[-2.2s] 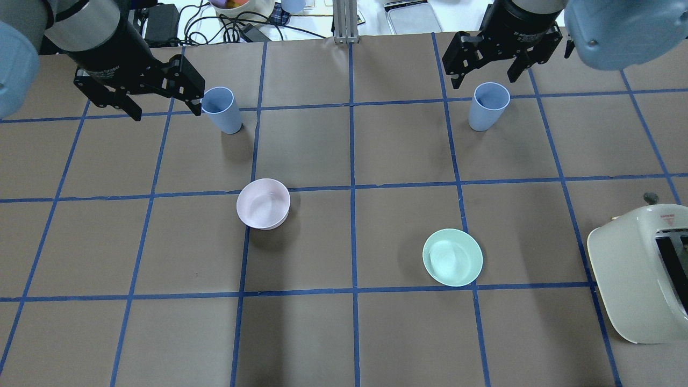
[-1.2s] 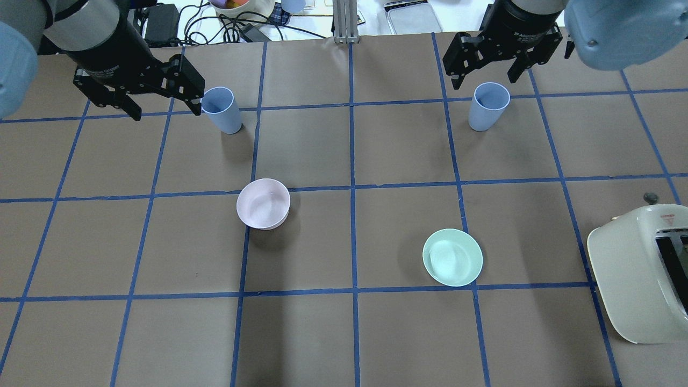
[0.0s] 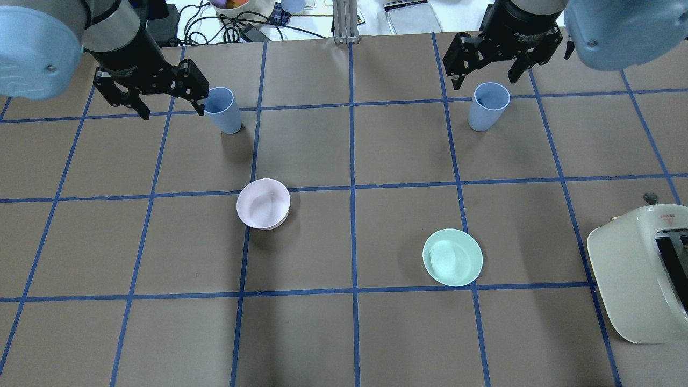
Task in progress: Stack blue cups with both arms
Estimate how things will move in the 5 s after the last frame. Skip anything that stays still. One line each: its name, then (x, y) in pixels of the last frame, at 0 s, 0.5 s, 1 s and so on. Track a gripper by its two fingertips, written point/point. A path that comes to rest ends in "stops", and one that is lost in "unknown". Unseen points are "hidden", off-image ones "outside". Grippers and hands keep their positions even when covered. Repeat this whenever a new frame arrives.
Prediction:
blue cup: (222, 110) (222, 110) (224, 110) (251, 115) (279, 119) (306, 124) (335, 140) (341, 141) stops
robot's left gripper: (149, 116)/(200, 111) (187, 91)/(227, 89) (213, 103)/(246, 104) (226, 104)/(241, 104) (252, 94)/(253, 94) (319, 113)/(321, 113) (348, 129)/(349, 129) (351, 130)/(353, 130) (331, 123)/(357, 120) (262, 123)/(308, 120) (222, 124)/(273, 120)
robot's right gripper: (457, 85)/(508, 79) (458, 85)/(510, 80) (463, 84)/(514, 79) (463, 84)/(514, 80) (463, 85)/(514, 80) (463, 85)/(515, 81) (465, 85)/(516, 81) (466, 89)/(517, 85) (466, 89)/(517, 85) (485, 82)/(532, 79) (489, 80)/(531, 78)

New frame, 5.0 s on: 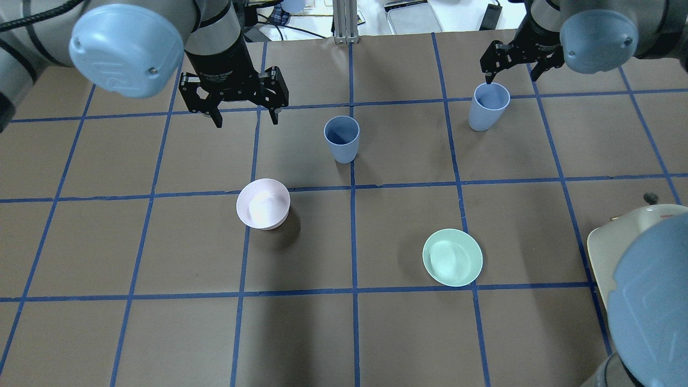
blue cup: (488, 106) (488, 106) (488, 106) (480, 103) (447, 89) (399, 85) (347, 99) (336, 110) (336, 117) (340, 127) (341, 126)
robot's left gripper: (222, 124)/(273, 120) (206, 138)/(259, 133) (184, 134)/(238, 128) (182, 134)/(235, 127) (181, 133)/(235, 126) (180, 133)/(234, 126) (179, 132)/(233, 125) stops
robot's right gripper: (489, 80)/(531, 77) (489, 91)/(526, 89) (490, 102)/(519, 101) (503, 100)/(505, 100) (488, 85)/(490, 85) (414, 79)/(416, 79) (359, 100)/(361, 100) (354, 107)/(356, 108) (355, 113)/(357, 114) (351, 115)/(361, 116) (350, 98)/(382, 101)

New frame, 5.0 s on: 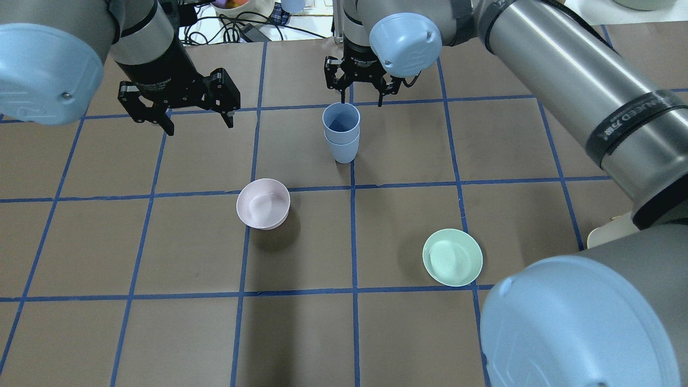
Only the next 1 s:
robot's right gripper: (348, 99)/(380, 102) (400, 85)/(446, 82) (431, 103)/(482, 95)

